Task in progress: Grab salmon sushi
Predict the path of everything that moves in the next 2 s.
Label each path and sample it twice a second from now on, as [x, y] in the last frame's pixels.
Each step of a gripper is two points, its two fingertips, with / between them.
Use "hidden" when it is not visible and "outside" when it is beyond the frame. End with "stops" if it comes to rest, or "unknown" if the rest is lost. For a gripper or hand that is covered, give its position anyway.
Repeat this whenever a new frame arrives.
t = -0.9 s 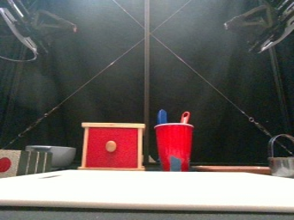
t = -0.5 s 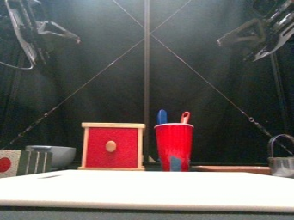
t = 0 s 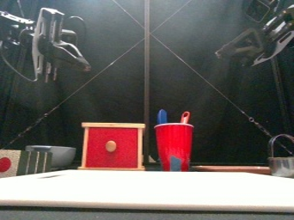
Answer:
left gripper: [89, 68]/[87, 69] [66, 100]/[63, 100] [53, 92]/[50, 92] [19, 105]/[14, 104] outside
right gripper: [217, 53]/[218, 56] [218, 68]/[220, 70] [219, 73]/[220, 75] [220, 80]/[221, 83] [220, 87]/[222, 90]

